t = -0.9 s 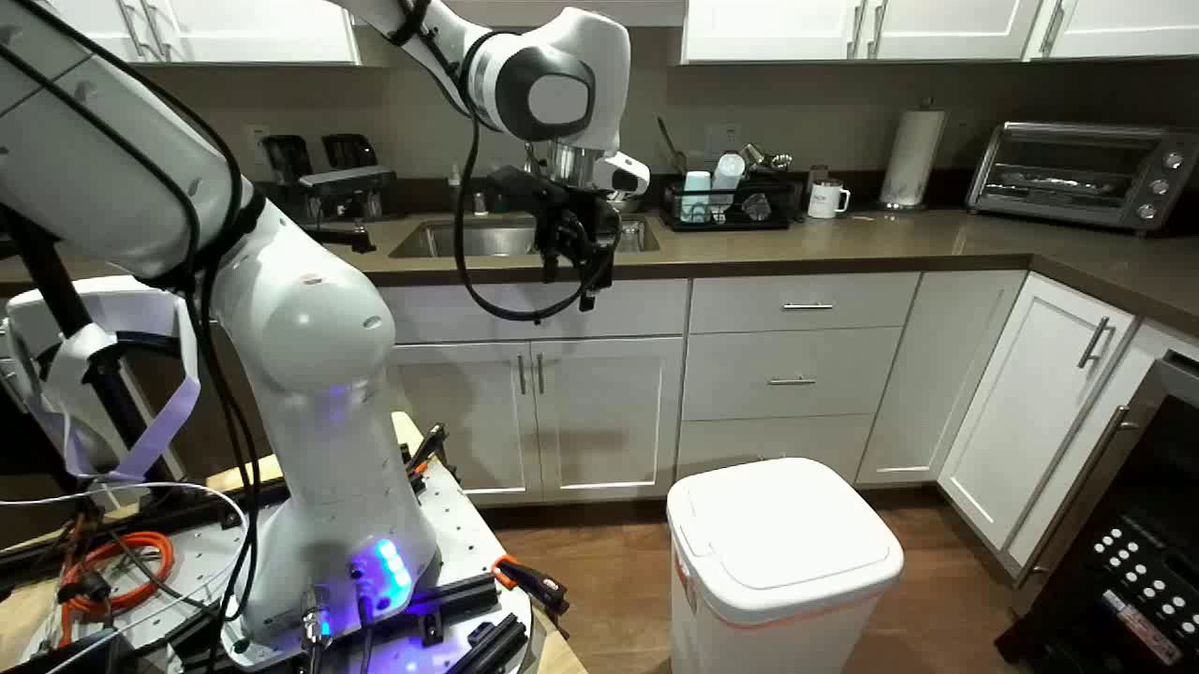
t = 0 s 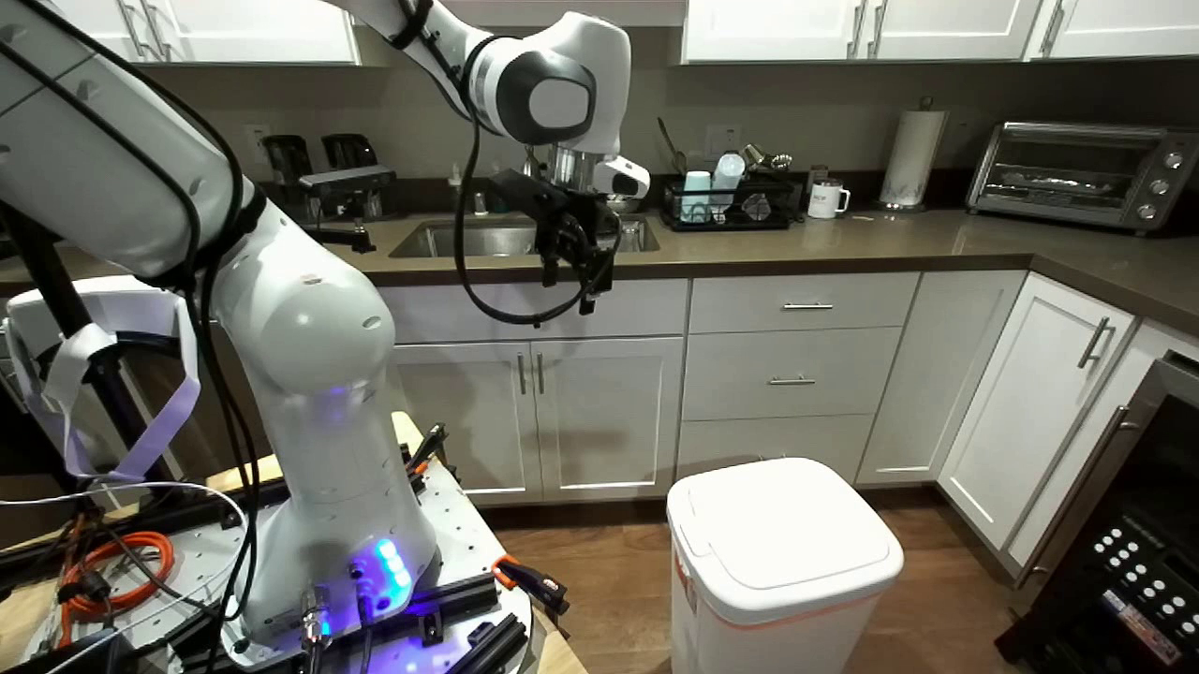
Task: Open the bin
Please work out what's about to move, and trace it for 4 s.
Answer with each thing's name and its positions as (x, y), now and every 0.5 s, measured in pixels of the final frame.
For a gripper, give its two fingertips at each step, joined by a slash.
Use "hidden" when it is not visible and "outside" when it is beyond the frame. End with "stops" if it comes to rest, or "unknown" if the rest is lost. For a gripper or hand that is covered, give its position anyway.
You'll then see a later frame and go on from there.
white bin lid: (783, 522) (783, 522) (783, 522) (783, 522) (783, 522) (783, 522) (785, 500) (855, 470) (863, 468)
black robot gripper: (549, 285)/(586, 313) (581, 358)/(620, 385) (633, 429)/(673, 457) (646, 460)/(681, 486) (659, 492)/(689, 516) (664, 518)/(693, 540) (656, 541)/(691, 556) (656, 525)/(686, 544) (645, 497)/(670, 513)

